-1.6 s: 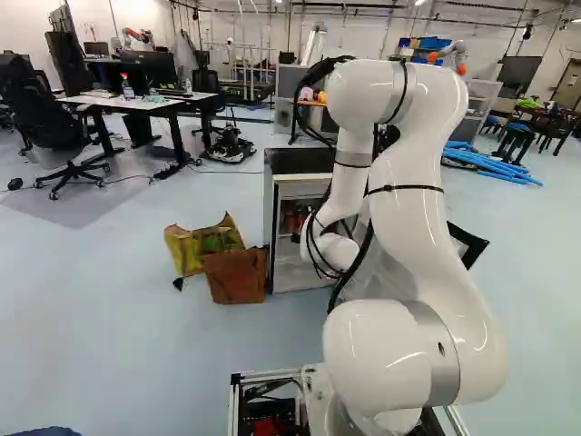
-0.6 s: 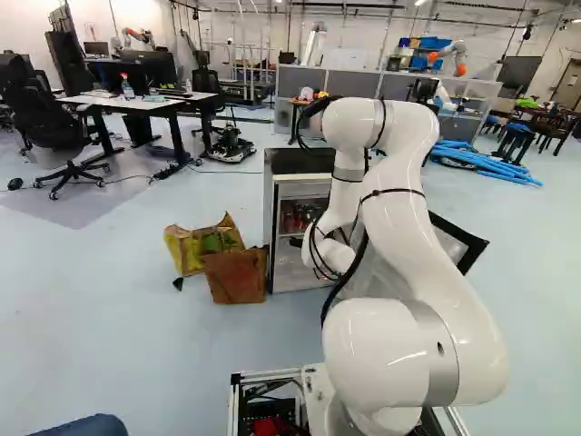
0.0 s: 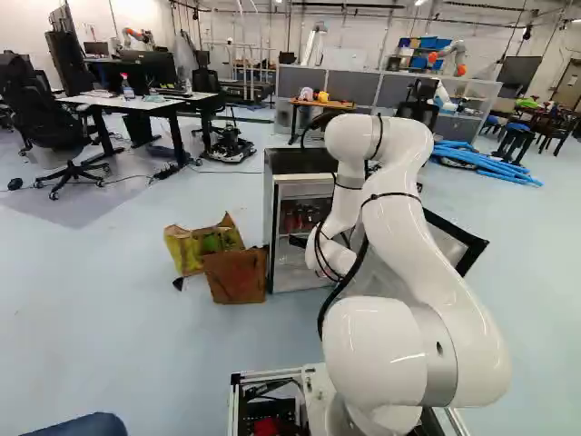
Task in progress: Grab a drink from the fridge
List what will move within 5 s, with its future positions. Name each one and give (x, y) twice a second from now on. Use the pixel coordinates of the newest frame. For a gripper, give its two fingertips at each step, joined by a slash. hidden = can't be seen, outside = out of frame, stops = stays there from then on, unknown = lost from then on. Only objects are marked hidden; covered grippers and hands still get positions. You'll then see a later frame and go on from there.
robot's right gripper: (290, 235)/(317, 233) (289, 231)/(315, 228) (286, 232)/(310, 228) (284, 229)/(307, 224) (283, 228)/(305, 223) stops

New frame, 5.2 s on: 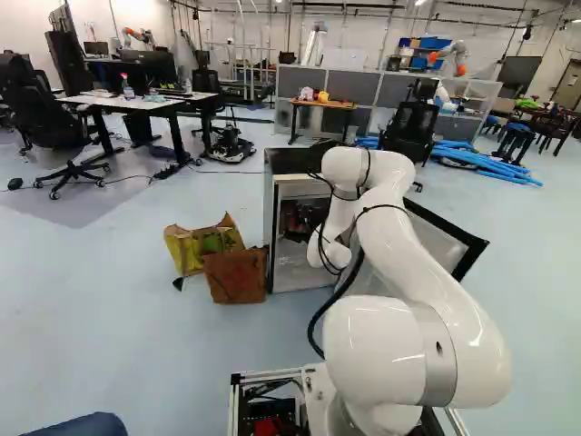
robot's right gripper: (282, 227)/(302, 222) (283, 227)/(301, 222) (283, 227)/(300, 222) (284, 226)/(299, 222) (281, 224)/(297, 220) (279, 222)/(294, 217) (282, 220)/(290, 218) (282, 222)/(290, 220) (285, 224)/(293, 222) (288, 225)/(297, 223) (293, 226)/(302, 224)

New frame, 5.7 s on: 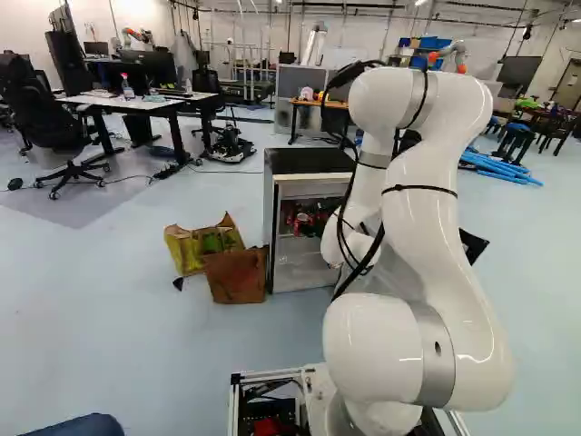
red soda can: (303, 224) (307, 223) (311, 221) (316, 218) (319, 212) (321, 208) (322, 204) (323, 200) (325, 194) (326, 188) (327, 176)
robot's right gripper: (296, 221)/(305, 220) (300, 221)/(310, 219) (305, 218)/(315, 217) (310, 216)/(321, 215) (312, 209)/(323, 208) (313, 203)/(324, 201) (315, 199)/(326, 198) (316, 196)/(328, 194) (318, 190)/(329, 189) (319, 182)/(330, 180) (319, 172)/(331, 170)

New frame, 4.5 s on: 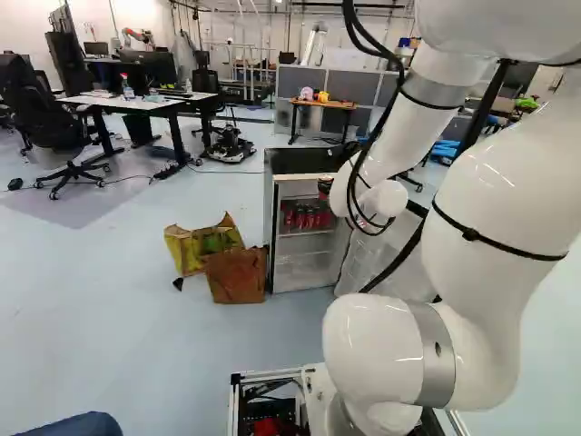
red soda can: (326, 188) (327, 176) (327, 166) (326, 164) (325, 162) (323, 161) (321, 157) stops
robot's right gripper: (319, 182)/(330, 180) (319, 172)/(331, 170) (319, 162)/(331, 160) (318, 158)/(330, 155) (317, 158)/(328, 155) (316, 157)/(327, 155) (315, 152)/(325, 150) (314, 148)/(324, 146) (315, 150)/(325, 147) stops

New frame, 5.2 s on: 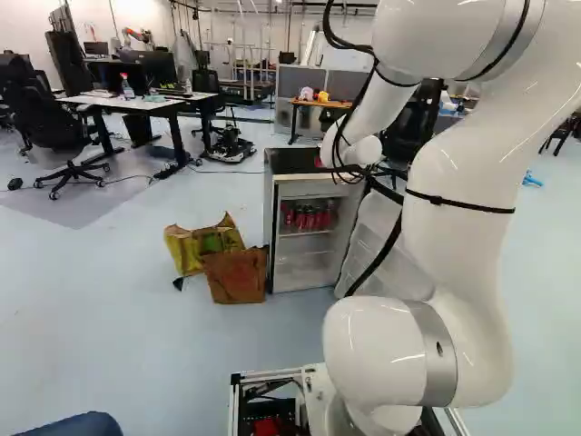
robot's right gripper: (316, 151)/(327, 151) (317, 153)/(327, 153) (317, 155)/(328, 155) (317, 156)/(328, 156) (310, 156)/(336, 156) (311, 159)/(342, 160) (322, 162)/(354, 164) (335, 160)/(368, 163) (348, 160)/(382, 163) (362, 165)/(396, 170) (375, 172)/(410, 179)

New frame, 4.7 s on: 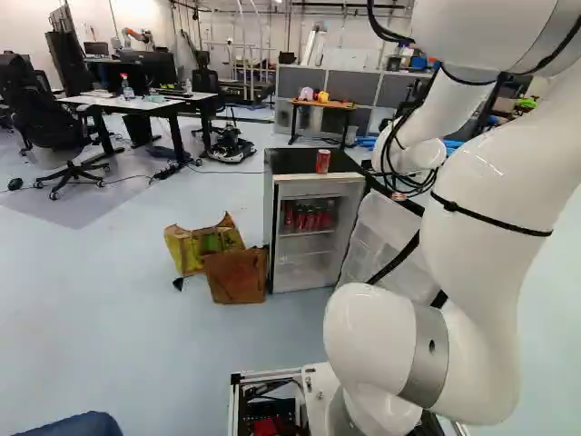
mini fridge door: (405, 263) (405, 263) (405, 263) (405, 263) (405, 263) (405, 263) (405, 263) (405, 263) (400, 265) (393, 267) (385, 270)
robot's right gripper: (367, 167)/(402, 173) (380, 175)/(416, 183) (395, 178)/(431, 188) (409, 178)/(445, 192) (418, 186)/(454, 204) (418, 192)/(451, 210) (414, 200)/(448, 218) (411, 207)/(445, 226) (410, 210)/(445, 229) (408, 213)/(444, 232) (403, 215)/(440, 235)

